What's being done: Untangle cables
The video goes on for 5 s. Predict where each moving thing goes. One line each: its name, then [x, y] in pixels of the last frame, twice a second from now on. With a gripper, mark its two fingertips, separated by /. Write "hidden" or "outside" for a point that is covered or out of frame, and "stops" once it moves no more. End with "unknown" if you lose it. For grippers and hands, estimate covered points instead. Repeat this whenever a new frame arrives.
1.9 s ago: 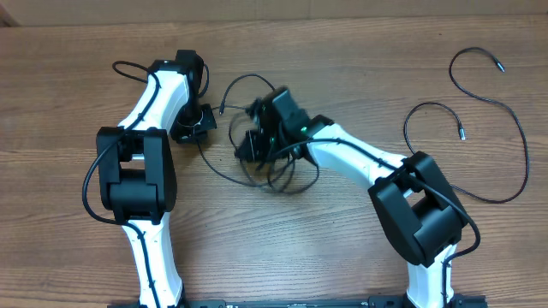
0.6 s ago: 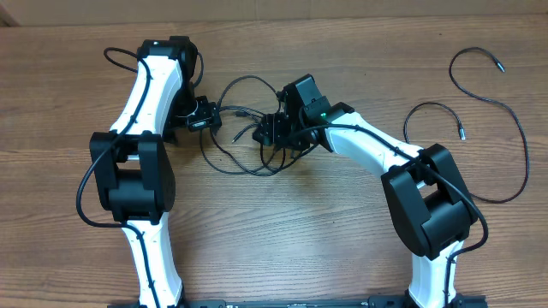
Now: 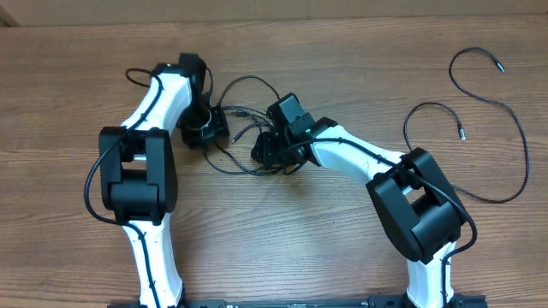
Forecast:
long black cable: [248, 150] [248, 150] [245, 147] [242, 157] [241, 164] stops
robot's left gripper: [211, 149]/[228, 142] [212, 147]/[227, 142] [209, 148]/[225, 142] [190, 148]/[210, 143] [187, 147]/[210, 141] [193, 145]/[217, 140] stops
robot's right gripper: [254, 156]/[270, 157] [256, 162]/[267, 162] [265, 148]/[265, 148] [288, 106]/[288, 106] [282, 131]/[287, 132] [257, 170]/[267, 169] [246, 192]/[255, 190] [246, 193]/[253, 192] [249, 193]/[249, 193] stops

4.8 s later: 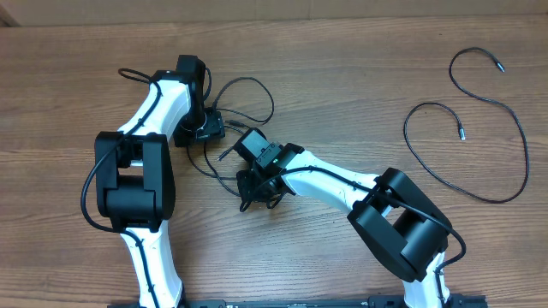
long black cable: [242, 164] [242, 164] [241, 159] [240, 153] [247, 142] [255, 140] [261, 150] [261, 150] [263, 150] [269, 150] [270, 138]
short black looped cable: [241, 134] [241, 134] [240, 132] [239, 128] [235, 125] [233, 124] [235, 125] [235, 125] [234, 125] [228, 125] [224, 124]
robot's left gripper: [193, 145]/[219, 139] [193, 145]/[218, 139] [190, 145]/[220, 137] [186, 145]/[221, 136] [176, 147]/[211, 136] [186, 144]/[219, 132] [207, 128]/[236, 119] [201, 129]/[228, 123] [219, 130]/[243, 128] [243, 136]/[243, 136] [248, 96]/[248, 96]
robot's right gripper: [247, 194]/[247, 194] [245, 195]/[245, 195] [256, 166]/[256, 166] [289, 142]/[289, 142] [320, 122]/[320, 122] [363, 87]/[363, 87] [367, 92]/[369, 92] [347, 112]/[365, 117] [333, 122]/[365, 131] [331, 124]/[367, 134] [325, 128]/[362, 141]

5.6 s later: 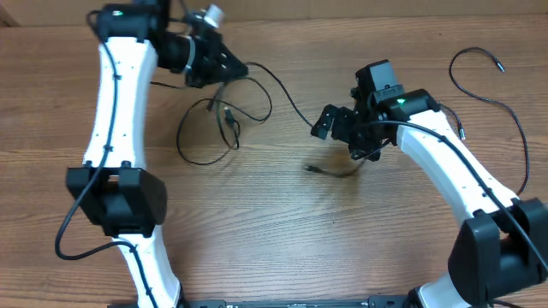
long black cable: [265, 118] [250, 105] [251, 103] [256, 104] [259, 102] [254, 95] [237, 84] [238, 84] [247, 91] [253, 96] [253, 96]
robot's left gripper: [245, 70]/[245, 70] [217, 61]/[217, 61] [215, 50]/[215, 50] [216, 49]/[216, 48] [229, 43]/[229, 43] [211, 33]/[211, 33] [188, 31]/[188, 31] [190, 39]/[190, 39] [218, 70]/[218, 70] [223, 76]/[223, 76] [227, 82]/[227, 82]
robot's right gripper: [313, 134]/[348, 148] [286, 141]/[320, 150] [233, 151]/[267, 150] [198, 151]/[230, 155] [203, 150]/[234, 157] [236, 138]/[265, 150] [239, 136]/[270, 149] [239, 140]/[265, 156] [239, 105]/[253, 133] [252, 83]/[258, 119] [266, 70]/[268, 107]

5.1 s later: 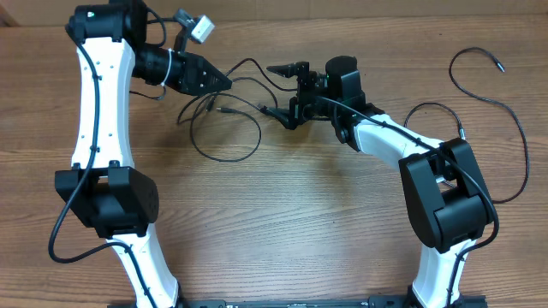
long black cable: [253, 96] [253, 96] [254, 99] [255, 101] [257, 102] [260, 104] [264, 106] stops
robot's left gripper: [231, 84]/[231, 84] [236, 85]/[236, 85] [236, 85]/[236, 85] [236, 85]/[236, 85] [236, 84]/[236, 84] [244, 80]/[244, 80] [245, 83]/[245, 83] [244, 84]/[244, 84] [245, 84]/[245, 84] [253, 87]/[253, 87] [253, 86]/[253, 86]
robot's right gripper: [270, 73]/[271, 108] [273, 68]/[272, 87] [276, 72]/[275, 82] [281, 86]/[281, 86] [279, 74]/[282, 94] [272, 68]/[271, 95] [286, 44]/[288, 72] [289, 87]/[296, 97] [273, 109]/[285, 98] [260, 112]/[274, 100] [271, 107]/[278, 101]

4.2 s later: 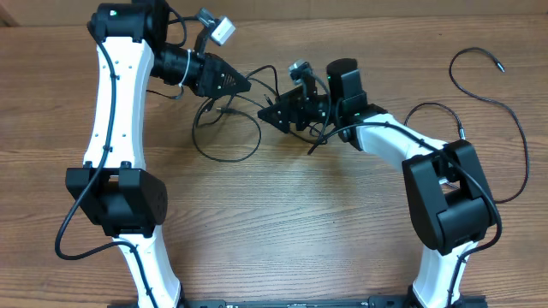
long black cable: [265, 107] [266, 108] [266, 108] [266, 112] [267, 119] [268, 130] [265, 140] [270, 149] [285, 157] stops
robot's left gripper: [249, 86]/[249, 86] [253, 86]/[253, 86] [253, 86]/[253, 86] [253, 86]/[253, 86] [252, 86]/[253, 86] [251, 87]/[251, 88] [250, 86]/[251, 86] [243, 91]/[246, 91] [260, 109]/[264, 109] [254, 109]/[259, 109] [253, 108]/[259, 108]
robot's right gripper: [260, 114]/[275, 100] [264, 110]/[275, 100] [269, 109]/[278, 102] [266, 114]/[274, 107] [269, 122]/[269, 122] [279, 147]/[279, 147] [286, 145]/[286, 145] [330, 158]/[330, 158] [339, 160]/[345, 162] [323, 148]/[347, 155] [313, 149]/[336, 155]

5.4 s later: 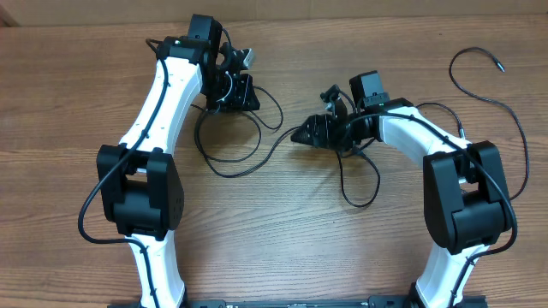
long black cable: [288, 158] [288, 158] [288, 158] [288, 158] [288, 158] [289, 159] [289, 159] [297, 163] [306, 163] [322, 147] [346, 138]
robot's left gripper: [253, 107]/[258, 106] [241, 109]/[249, 108] [238, 109]/[246, 107] [238, 109]/[245, 108] [238, 109]/[245, 108] [240, 109]/[243, 108] [240, 109]/[243, 108] stops
robot's right gripper: [294, 138]/[313, 142] [268, 130]/[287, 152] [286, 115]/[292, 137] [290, 124]/[292, 136] [290, 126]/[291, 134] [296, 134]/[296, 134] [294, 135]/[294, 135] [294, 146]/[294, 146] [301, 136]/[301, 136] [324, 107]/[324, 107] [361, 77]/[361, 77]

